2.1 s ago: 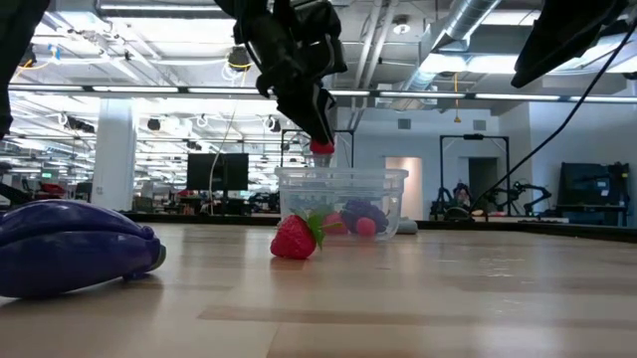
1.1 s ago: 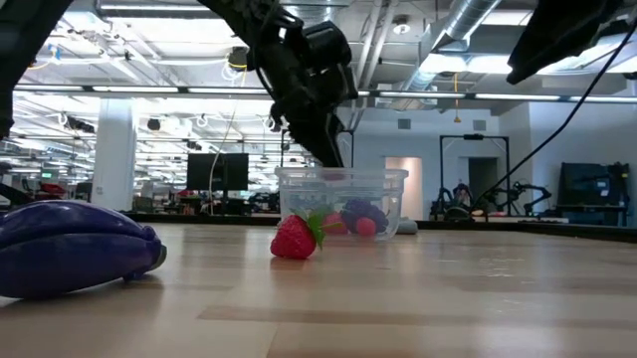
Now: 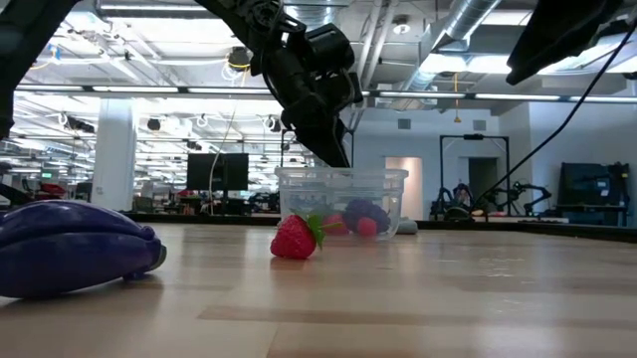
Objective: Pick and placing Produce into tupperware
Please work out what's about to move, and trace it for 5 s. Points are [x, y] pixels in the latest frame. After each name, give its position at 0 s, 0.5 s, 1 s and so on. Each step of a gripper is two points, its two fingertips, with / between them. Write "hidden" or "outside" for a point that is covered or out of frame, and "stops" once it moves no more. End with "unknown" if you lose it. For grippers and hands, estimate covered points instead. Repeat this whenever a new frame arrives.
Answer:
robot's left gripper: [350, 173]/[345, 172] [340, 123]/[333, 114] [312, 108]/[294, 89] [314, 98]/[291, 75] [310, 165]/[285, 143] [326, 190]/[308, 168] [342, 192]/[333, 178] [316, 215]/[307, 206] [314, 223]/[306, 221] [305, 252]/[295, 254] [308, 250]/[302, 253]
robot's right gripper: [511, 66]/[510, 81] [513, 69]/[512, 83] [513, 69]/[511, 82] [510, 69]/[509, 81] [521, 98]/[517, 112] [524, 84]/[515, 97] [560, 60]/[543, 89] [530, 40]/[506, 76] [506, 60]/[488, 89] [506, 74]/[488, 99] [503, 78]/[486, 102]

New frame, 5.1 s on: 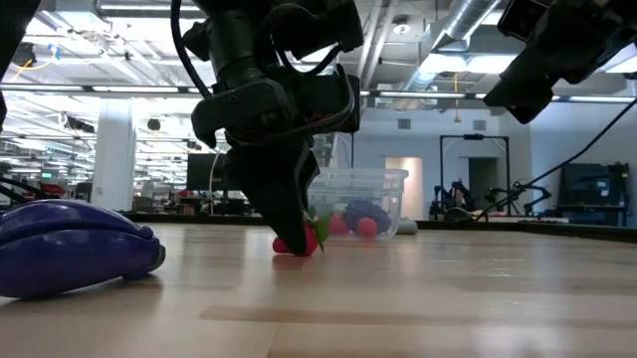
red strawberry with green leaves: [300, 235] [317, 216] [331, 143] [327, 149] [323, 155] [323, 186] [324, 205] stops
robot's left gripper: [310, 250]/[304, 252] [325, 228]/[323, 228] [337, 155]/[339, 152] [339, 153]/[342, 151] [327, 168]/[331, 166] [323, 169]/[328, 168] [296, 152]/[295, 145] [251, 130]/[247, 115] [218, 115]/[228, 84] [153, 104]/[183, 75] [109, 132]/[150, 103]
robot's right gripper: [503, 78]/[486, 102] [505, 81]/[488, 105] [505, 81]/[488, 105] [504, 80]/[487, 104] [504, 81]/[487, 105] [500, 83]/[485, 106] [500, 86]/[485, 108] [495, 93]/[481, 113] stops

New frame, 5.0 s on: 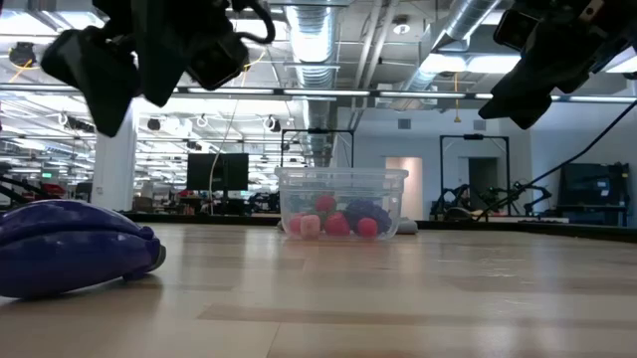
purple toy eggplant: [72, 249] [72, 249] [72, 249] [72, 249] [72, 249] [72, 249] [72, 250] [70, 251] [106, 241] [183, 212] [281, 152]
robot's left gripper: [109, 132]/[150, 103] [128, 156]/[195, 133] [105, 154]/[181, 126] [71, 220]/[155, 189] [75, 230]/[159, 195] [70, 235]/[146, 202] [20, 308]/[108, 278] [15, 312]/[75, 296] [26, 304]/[79, 289] [157, 242]/[195, 230] [288, 160]/[315, 148]
robot's right gripper: [495, 94]/[482, 114] [514, 99]/[494, 118] [517, 101]/[495, 118] [518, 102]/[496, 120] stops

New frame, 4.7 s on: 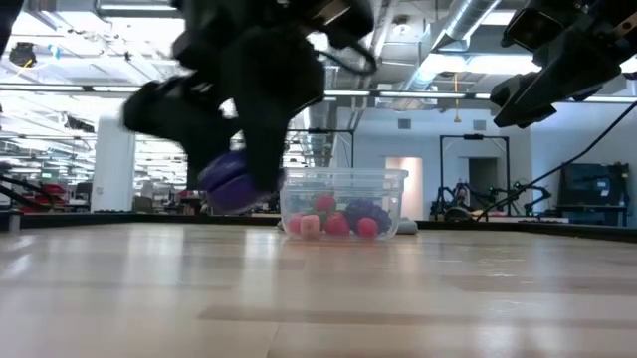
purple toy eggplant: [239, 181] [309, 132] [317, 147] [316, 150] [316, 153] [317, 153] [320, 171] [313, 207] stops
robot's left gripper: [222, 209]/[258, 195] [304, 147]/[326, 139] [309, 158]/[319, 156] [309, 163]/[310, 163] [309, 165]/[307, 166] [311, 165]/[306, 166] [315, 164]/[311, 164] [320, 164]/[318, 161] [331, 107]/[333, 98] [304, 30]/[308, 17] [249, 9]/outside
robot's right gripper: [520, 106]/[497, 122] [517, 106]/[496, 123] [507, 107]/[493, 126] [484, 112]/[482, 131] [475, 113]/[478, 131] [472, 114]/[476, 131] [472, 114]/[476, 131] [472, 114]/[476, 131] [476, 126]/[478, 137] [453, 91]/[455, 104] [476, 38]/[470, 56]

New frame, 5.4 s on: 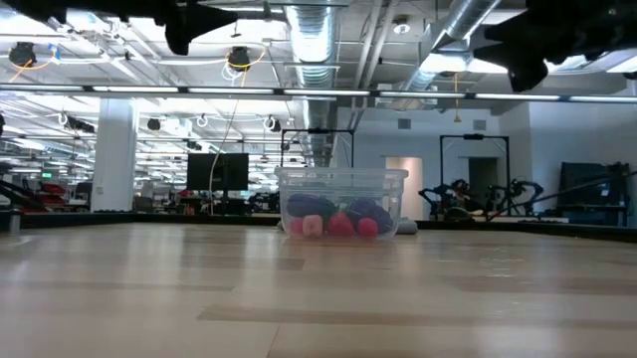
robot's left gripper: [239, 15]/outside [208, 7]/outside outside [158, 18]/outside [162, 66]/[157, 47] [160, 38]/[150, 26] [160, 33]/[153, 24] [162, 70]/[150, 60] [160, 70]/[148, 65] [150, 50]/[128, 42] [144, 56]/[117, 49]
robot's right gripper: [485, 35]/[475, 55] [505, 18]/[492, 40] [531, 7]/[515, 29] [532, 1]/[517, 24] [532, 11]/[517, 34] [529, 21]/[513, 41] [528, 18]/[508, 39] [522, 55]/[504, 76] [510, 60]/[497, 77] [510, 68]/[497, 84] [513, 97]/[500, 110]

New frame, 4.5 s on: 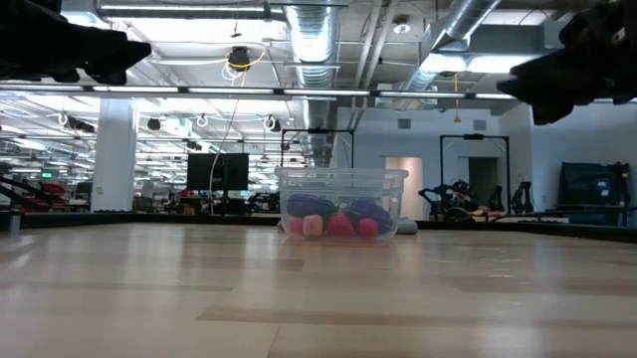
robot's left gripper: [150, 50]/[128, 42] [144, 56]/[117, 49] [145, 58]/[117, 47] [145, 58]/[117, 47] [157, 70]/[142, 60] [154, 71]/[128, 56] [160, 77]/[137, 63] [162, 81]/[142, 68] stops
robot's right gripper: [510, 68]/[497, 84] [513, 97]/[500, 110] stops

